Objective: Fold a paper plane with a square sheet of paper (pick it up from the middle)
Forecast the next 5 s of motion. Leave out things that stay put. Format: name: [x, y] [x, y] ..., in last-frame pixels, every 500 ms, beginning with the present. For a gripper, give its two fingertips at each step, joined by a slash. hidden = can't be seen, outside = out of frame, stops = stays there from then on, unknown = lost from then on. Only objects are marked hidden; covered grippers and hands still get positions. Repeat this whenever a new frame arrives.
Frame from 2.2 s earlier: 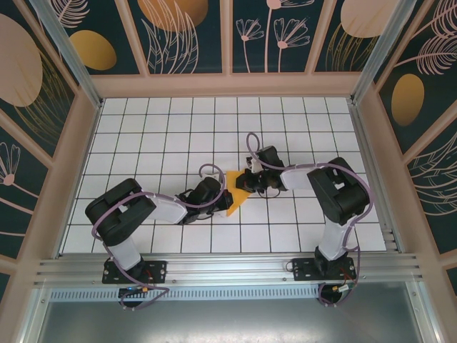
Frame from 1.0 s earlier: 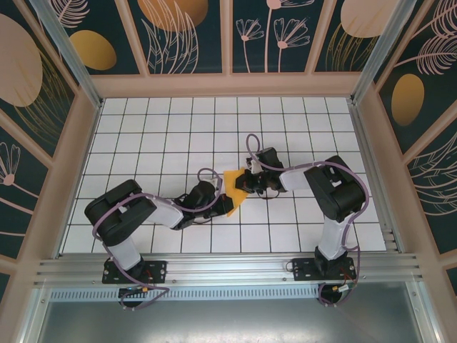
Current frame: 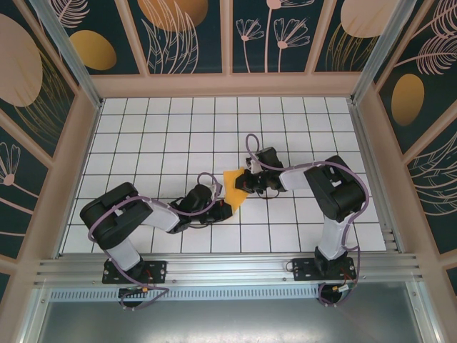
robot's left gripper: [233, 213]/[233, 213] [233, 214]/[233, 214] [229, 220]/[230, 220] [228, 191]/[229, 191] [227, 198]/[229, 198] [228, 199]/[230, 199] stops
robot's right gripper: [235, 187]/[235, 187] [235, 187]/[235, 187] [234, 186]/[235, 186] [237, 174]/[243, 176] [247, 180]/[254, 183] [246, 183]/[253, 186] [242, 183]/[248, 186] [245, 183]/[253, 186] [241, 186]/[248, 188] [235, 181]/[243, 184] [230, 172]/[238, 174]

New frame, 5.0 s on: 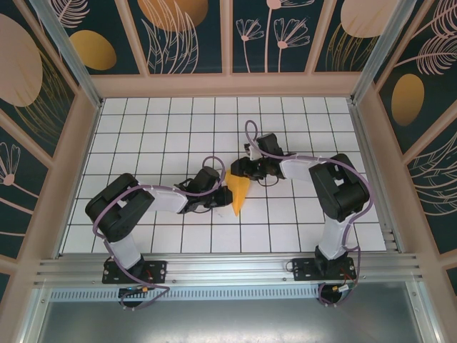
orange folded paper: [237, 187] [241, 183] [246, 179] [239, 183] [233, 188] [228, 191] [226, 192] [226, 193] [226, 193] [227, 192] [228, 190]
robot's left gripper: [231, 199]/[232, 199] [231, 199]/[233, 199] [222, 186]/[229, 185] [181, 182]/[189, 178] [170, 183]/[178, 178] [174, 186]/[182, 181] [197, 196]/[206, 192] [206, 195]/[214, 192] [206, 192]/[214, 188] [205, 193]/[214, 188] [207, 197]/[219, 191]
robot's right gripper: [230, 172]/[238, 174] [234, 179]/[236, 179] [244, 174]/[244, 174] [253, 165]/[254, 165] [222, 187]/[229, 183] [211, 188]/[225, 183] [230, 192]/[232, 192] [239, 191]/[240, 191] [233, 189]/[235, 189] [236, 195]/[237, 195] [238, 193]/[239, 193]

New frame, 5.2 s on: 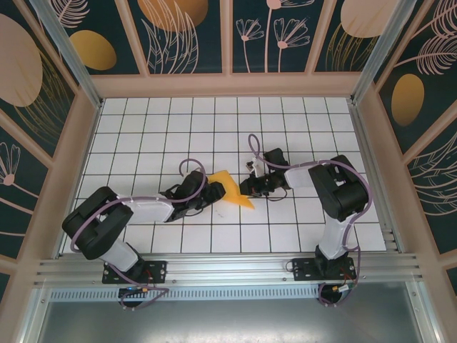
orange folded paper: [228, 189] [230, 187] [232, 184] [233, 182] [232, 181] [231, 181] [226, 183] [221, 185] [219, 184] stops
robot's left gripper: [212, 196]/[222, 190] [221, 189]/[222, 189] [226, 183]/[226, 182] [226, 183]/[226, 183] [226, 183]/[226, 183] [225, 183]/[226, 182] [203, 177]/[213, 170] [198, 182]/[207, 175] [205, 181]/[212, 176] [208, 184]/[215, 180] [215, 180]/[220, 176]
robot's right gripper: [238, 193]/[239, 193] [237, 191]/[241, 192] [241, 183]/[249, 178] [235, 201]/[240, 189] [239, 196]/[242, 188] [240, 192]/[240, 191] [224, 189]/[224, 189] [220, 196]/[220, 196] stops

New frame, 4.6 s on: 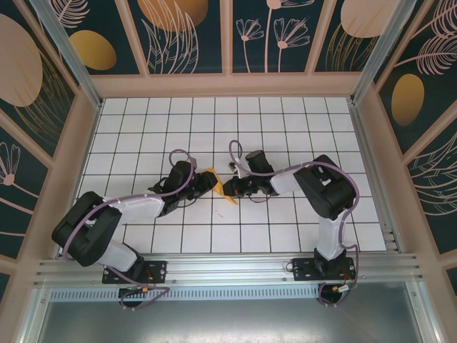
robot's left gripper: [209, 184]/[216, 179] [215, 181]/[220, 177] [216, 180]/[221, 176] [217, 179]/[222, 176] [217, 180]/[223, 176] [220, 179]/[227, 175] [221, 182]/[228, 178] stops
robot's right gripper: [221, 192]/[221, 192] [221, 193]/[221, 193] [220, 191]/[223, 192] [226, 192]/[226, 192] [227, 195]/[227, 195] [226, 194]/[226, 194] [226, 196]/[227, 196] [231, 194]/[234, 195] [233, 197]/[234, 197] [231, 189]/[232, 190] [226, 198]/[227, 198]

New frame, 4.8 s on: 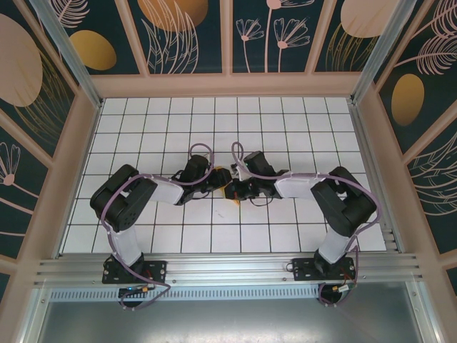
robot's right gripper: [224, 196]/[224, 196] [229, 198]/[230, 198] [231, 199]/[232, 199] [235, 201]/[235, 201] [237, 203]/[238, 203] [240, 203]/[240, 203] [233, 194]/[234, 194] stops

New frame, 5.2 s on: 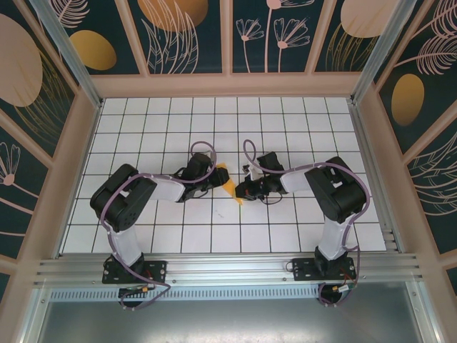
orange folded paper: [226, 181] [225, 180] [224, 179] [225, 180] [225, 180] [226, 181] [227, 181] [232, 187] [234, 189] stops
robot's left gripper: [220, 177]/[226, 175] [212, 170]/[219, 168] [203, 164]/[211, 161] [208, 158]/[215, 156] [221, 178]/[226, 176] stops
robot's right gripper: [235, 197]/[235, 197] [235, 197]/[235, 197] [235, 196]/[235, 197] [235, 196]/[235, 196] [235, 196]/[235, 196] [227, 187]/[227, 187] [227, 190]/[227, 190] [233, 197]/[234, 197] [237, 202]/[237, 202] [241, 207]/[241, 207] [244, 212]/[244, 213]

